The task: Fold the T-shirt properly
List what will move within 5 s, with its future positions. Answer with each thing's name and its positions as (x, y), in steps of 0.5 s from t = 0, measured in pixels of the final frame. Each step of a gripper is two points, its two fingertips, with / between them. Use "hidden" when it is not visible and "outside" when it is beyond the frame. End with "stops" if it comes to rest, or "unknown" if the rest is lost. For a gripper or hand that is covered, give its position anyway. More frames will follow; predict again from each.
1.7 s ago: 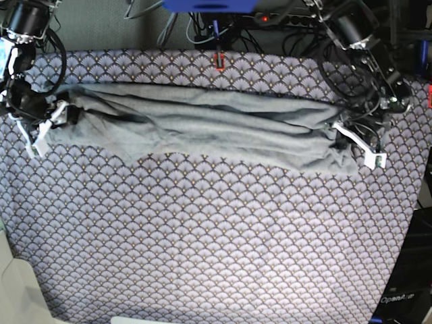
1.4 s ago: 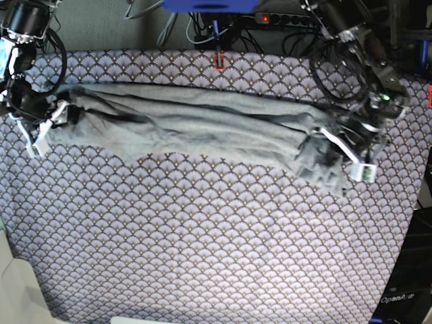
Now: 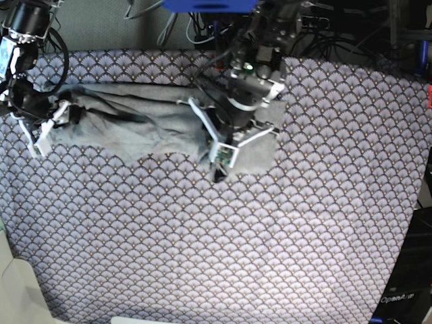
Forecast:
robot's left gripper: (211, 144)/(207, 143) (189, 134)/(185, 133) (185, 133)/(181, 131) (179, 140)/(175, 138) (180, 140)/(158, 128) (211, 152)/(179, 138) (242, 136)/(213, 125) (242, 136)/(213, 126) (242, 145)/(212, 135) (292, 146)/(261, 142) (326, 131)/(296, 131)
robot's right gripper: (81, 120)/(65, 123) (81, 119)/(65, 123) (81, 119)/(65, 123) (81, 120)/(65, 123) (81, 120)/(65, 123) (75, 120)/(58, 124) (53, 128)/(36, 131) (56, 116)/(40, 117) (68, 118)/(53, 118) (59, 120)/(56, 120) (73, 138)/(71, 138)

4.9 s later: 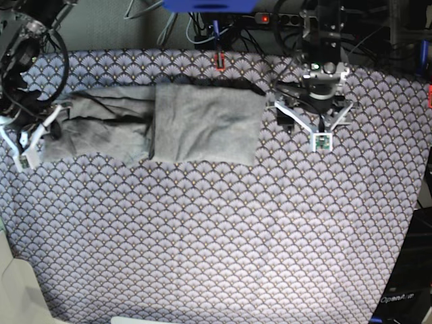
grey T-shirt: (158, 124) (177, 125) (195, 126) (204, 127) (208, 126) stops
robot's left gripper: (321, 133)/(291, 133) (346, 128)/(317, 129) (372, 114)/(345, 117) (371, 114)/(345, 117) (371, 114)/(344, 116) (369, 114)/(342, 116) (354, 109)/(327, 105) (363, 106)/(338, 100) (309, 100)/(309, 100) (274, 93)/(274, 93) (274, 93)/(274, 93)
robot's right gripper: (60, 135)/(57, 136) (130, 139)/(128, 140) (193, 137)/(190, 139) (236, 132)/(234, 134) (247, 139)/(245, 141) (275, 114)/(254, 142) (217, 127)/(197, 160) (110, 121)/(84, 142) (108, 113)/(82, 133) (135, 115)/(118, 131) (128, 148)/(127, 149)

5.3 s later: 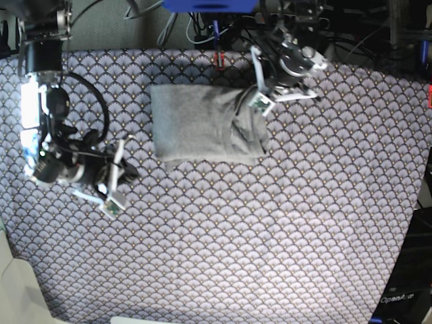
grey T-shirt: (208, 124) (208, 124) (205, 122) (201, 129) stops
robot's left gripper: (259, 86)/(259, 86) (257, 97)/(257, 97) (255, 131)/(255, 131) (230, 169)/(230, 169) (237, 178)/(237, 178) (339, 199)/(339, 199) (360, 89)/(360, 89) (306, 18)/(306, 18) outside (281, 8)/(281, 8) (307, 21)/(307, 21)
robot's right gripper: (139, 176)/(138, 177) (165, 160)/(164, 161) (169, 129)/(168, 130) (169, 98)/(169, 99) (166, 92)/(165, 93) (118, 98)/(117, 99) (36, 54)/(35, 54) (50, 8)/(49, 8) outside outside outside

